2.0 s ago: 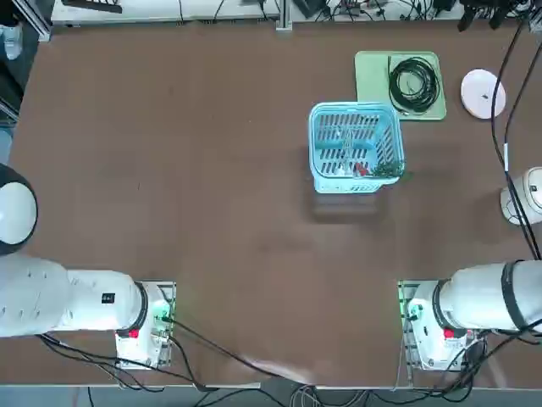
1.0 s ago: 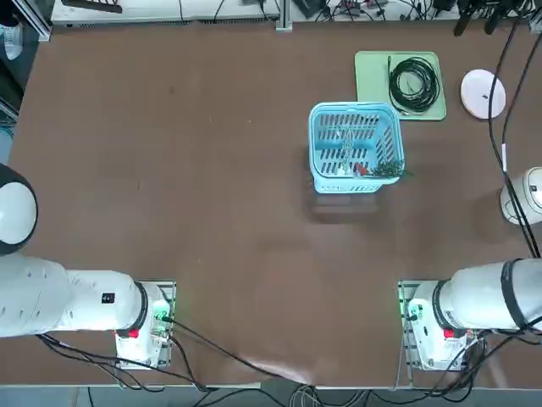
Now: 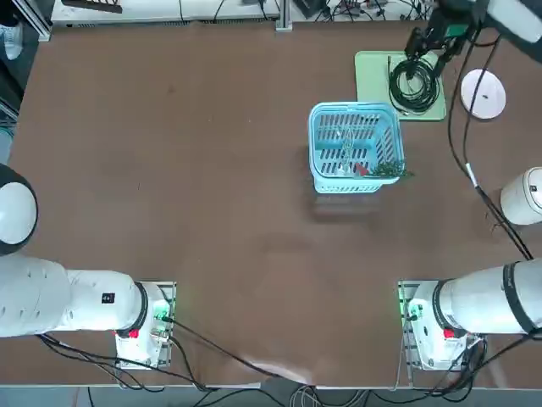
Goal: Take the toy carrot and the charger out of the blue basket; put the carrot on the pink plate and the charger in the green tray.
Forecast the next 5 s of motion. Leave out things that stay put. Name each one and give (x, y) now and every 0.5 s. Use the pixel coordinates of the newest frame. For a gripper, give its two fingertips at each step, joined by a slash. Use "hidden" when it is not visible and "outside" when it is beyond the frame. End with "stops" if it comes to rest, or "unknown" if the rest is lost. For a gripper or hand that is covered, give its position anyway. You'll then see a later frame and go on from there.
right gripper: (410, 75)/(436, 75) (383, 109)/(410, 111) (368, 136)/(394, 137) (363, 151)/(387, 152) (359, 162)/(381, 164) (356, 169)/(377, 170) (354, 174)/(374, 175) (355, 176)/(372, 176) (357, 176)/(366, 176) (357, 176)/(366, 176) (359, 172)/(368, 171)

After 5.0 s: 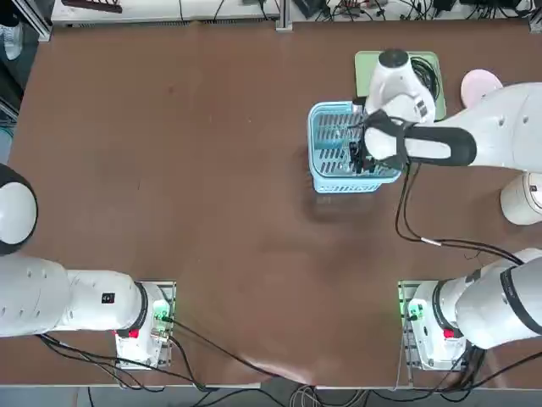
toy carrot with green leaves: (383, 162) (393, 133) (412, 101) (458, 57) (505, 48) (516, 54) (520, 66) (518, 77) (516, 80) (515, 80) (509, 88)
right gripper: (359, 172)/(368, 171) (364, 150)/(378, 148) (378, 122)/(392, 120) (424, 81)/(435, 79) (478, 68)/(491, 67) (499, 70)/(510, 69) (507, 81)/(516, 77) (503, 92)/(512, 86) (499, 96)/(506, 88) (496, 95)/(502, 87) (493, 95)/(500, 85)

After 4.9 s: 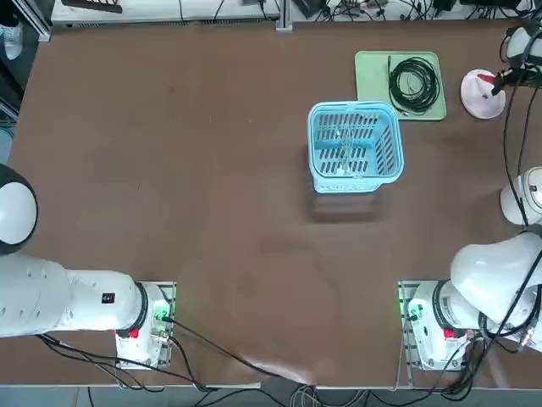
toy carrot with green leaves: (514, 80) (495, 114) stops
right gripper: (494, 95)/(500, 86) (491, 94)/(498, 80) (493, 87)/(497, 73) (480, 80)/(487, 69) (453, 72)/(467, 69) (426, 65)/(448, 68) (397, 76)/(420, 80) (366, 106)/(382, 103) (343, 129)/(354, 122) (342, 133)/(353, 127) (341, 137)/(352, 132)

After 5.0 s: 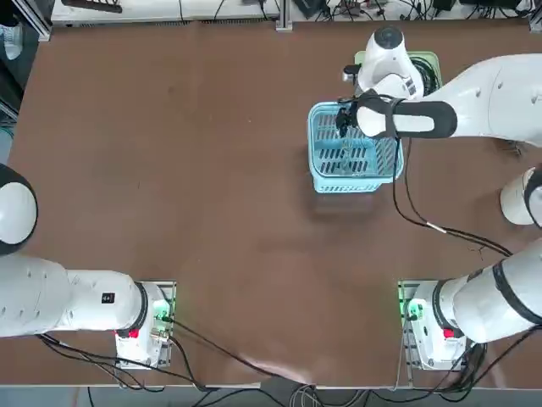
charger with white cable: (345, 152) (345, 152) (346, 152) (347, 152) (348, 150) (353, 146) (363, 138) (373, 130) (388, 104) (402, 77) (402, 64)
right gripper: (341, 137)/(352, 132) (339, 136)/(353, 132) (340, 135)/(352, 133) (343, 134)/(350, 133) (346, 132)/(351, 131) (353, 127)/(359, 125) (365, 116)/(371, 113) (376, 104)/(383, 102) (390, 77)/(396, 75) (404, 50)/(410, 47) (404, 37)/(409, 35)

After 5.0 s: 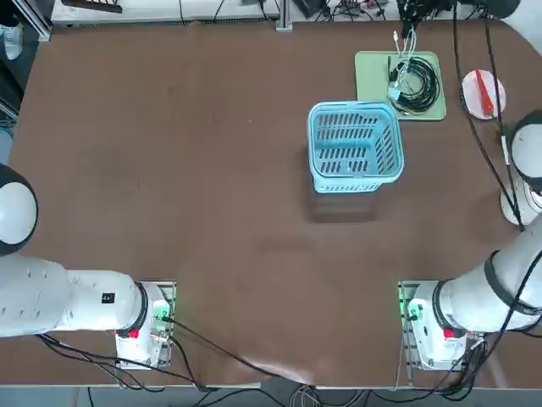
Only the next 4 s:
charger with white cable: (402, 64) (395, 65) (391, 63) (384, 63) (376, 63) (368, 64) stops
right gripper: (404, 37)/(409, 35) (395, 44)/(401, 41) (390, 42)/(395, 39) (392, 38)/(403, 34) (394, 33)/(410, 28) (395, 28)/(417, 23) (434, 14)/(464, 12) (456, 22)/(490, 19) (452, 27)/(483, 26)

